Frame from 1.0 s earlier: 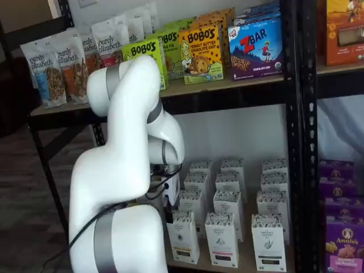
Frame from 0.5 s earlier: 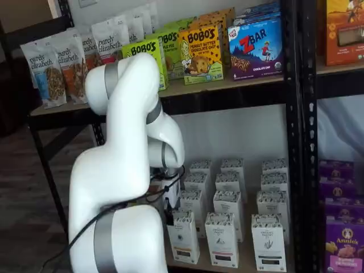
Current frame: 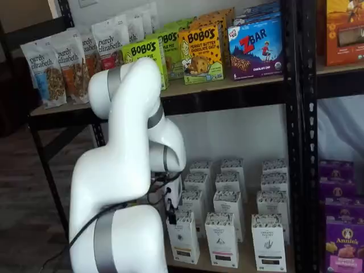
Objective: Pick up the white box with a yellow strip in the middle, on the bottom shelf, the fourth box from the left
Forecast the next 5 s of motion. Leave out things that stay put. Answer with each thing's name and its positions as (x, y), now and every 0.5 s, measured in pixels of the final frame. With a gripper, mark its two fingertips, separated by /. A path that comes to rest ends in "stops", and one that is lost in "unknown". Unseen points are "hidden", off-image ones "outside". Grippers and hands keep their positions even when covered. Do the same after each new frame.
gripper: (173, 218)/(179, 201) (177, 217)/(182, 201) (178, 217)/(183, 200) (180, 218)/(185, 202) (181, 220)/(186, 204) (182, 223)/(187, 207) (183, 226)/(187, 210) (183, 227)/(188, 211) (183, 226)/(187, 213) (183, 226)/(186, 213) (182, 226)/(186, 216)

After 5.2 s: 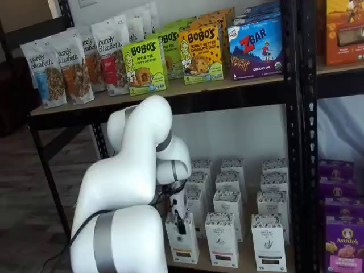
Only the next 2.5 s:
white box with yellow strip: (183, 238) (182, 238) (180, 240) (179, 242) (178, 243) (177, 245)
gripper: (182, 226)/(185, 216) (182, 226)/(185, 216) (179, 228)/(183, 218) (177, 229)/(180, 219) (175, 229)/(178, 218) (173, 231)/(177, 220)

